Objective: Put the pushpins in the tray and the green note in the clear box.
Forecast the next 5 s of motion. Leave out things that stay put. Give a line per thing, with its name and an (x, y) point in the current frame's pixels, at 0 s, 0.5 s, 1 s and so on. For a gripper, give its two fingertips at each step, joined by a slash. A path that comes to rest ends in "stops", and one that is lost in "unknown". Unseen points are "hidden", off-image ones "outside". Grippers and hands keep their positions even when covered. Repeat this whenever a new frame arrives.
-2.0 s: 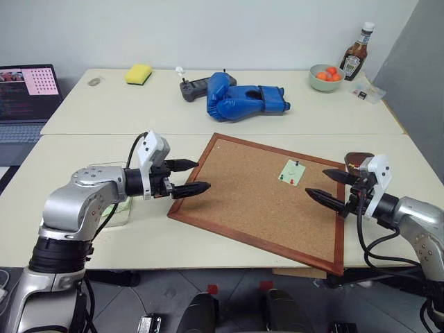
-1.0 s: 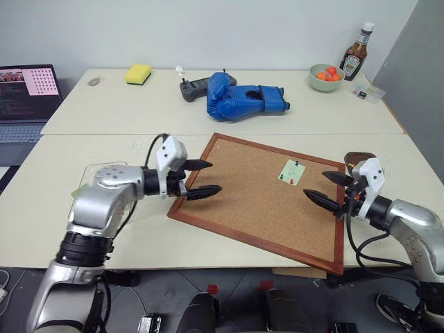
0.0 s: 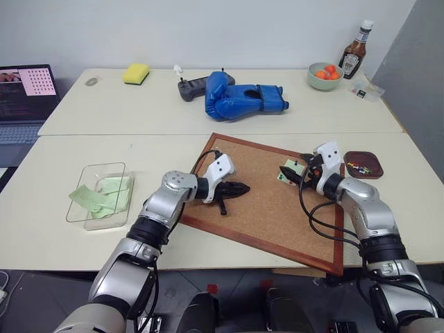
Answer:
blue pushpin: (296, 163) (294, 164) (293, 164) hidden hidden hidden hidden hidden hidden (357, 162) hidden
right gripper: (279, 167)/(300, 155) (284, 164)/(295, 157) (289, 162)/(291, 160) (291, 143)/(293, 141) (362, 141)/(365, 140) (351, 142)/(366, 139) (340, 142)/(367, 139) (312, 156)/(335, 147) (297, 170)/(312, 161) (282, 185)/(290, 176) (307, 176)/(312, 170)

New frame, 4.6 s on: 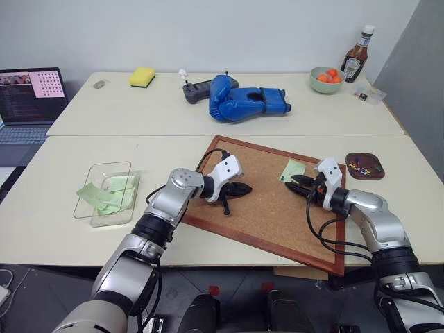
green paper note: (292, 173) (292, 172) (291, 171) (291, 171) (291, 171) (291, 171) (291, 171) (291, 171) (292, 167) (292, 157) (286, 155)
red pushpin: (292, 182) hidden hidden hidden hidden hidden hidden (361, 161) stops
left gripper: (253, 188)/(253, 190) (253, 188)/(253, 190) (253, 188)/(253, 190) (253, 188)/(253, 189) (253, 188)/(253, 189) (253, 188)/(253, 189) (253, 188)/(253, 189) (253, 188)/(253, 189) (253, 188)/(253, 189) (252, 182)/(253, 184) (255, 164)/(254, 168)
right gripper: (284, 184)/(291, 176) (312, 174)/(317, 169) (340, 164)/(344, 161) (355, 157)/(362, 155) (350, 149)/(372, 147) (327, 146)/(357, 140) (299, 162)/(319, 156) (271, 179)/(280, 171) (276, 170)/(280, 167) (279, 161)/(281, 159) (273, 169)/(274, 166)

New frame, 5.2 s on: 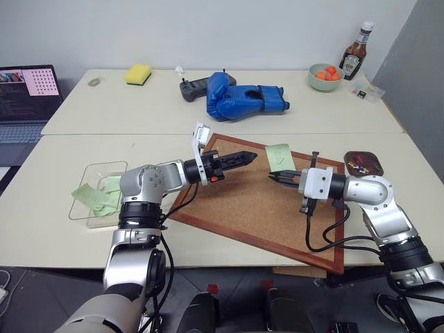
green paper note: (280, 158) (271, 159) (263, 161) (257, 168) (281, 165) (293, 168) (292, 171) (290, 173) (288, 170) (212, 137) (125, 163)
green pushpin: (273, 174) (265, 177) (259, 177) (259, 170) hidden hidden hidden hidden hidden hidden (370, 164)
left gripper: (257, 155)/(253, 158) (267, 162)/(262, 164) (271, 167)/(267, 169) (262, 170)/(261, 172) (286, 164)/(285, 166) (295, 168)/(295, 170) (295, 171)/(295, 173) (293, 173)/(293, 175) (291, 169)/(291, 171) (215, 137)/(216, 138) (124, 167)/(126, 168)
right gripper: (268, 176)/(269, 173) (259, 179)/(260, 176) (254, 180)/(254, 176) (254, 173)/(255, 169) (334, 153)/(337, 151) (360, 155)/(363, 153) (361, 158)/(366, 156) (361, 160)/(368, 157) (356, 145)/(384, 143) (280, 172)/(298, 150) (255, 178)/(268, 150)

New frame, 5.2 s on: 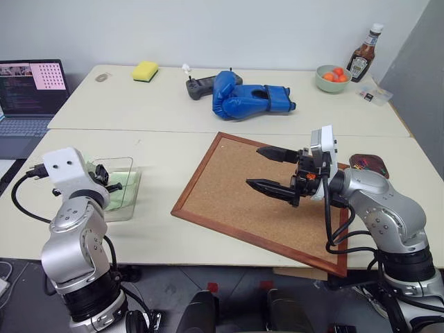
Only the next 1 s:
green paper note: (90, 173) (99, 189) (101, 189)
left gripper: (87, 179)/(90, 180) (80, 182)/(101, 181) (75, 167)/(120, 169)
right gripper: (246, 181)/(256, 151) (248, 180)/(260, 151) (251, 173)/(266, 146)

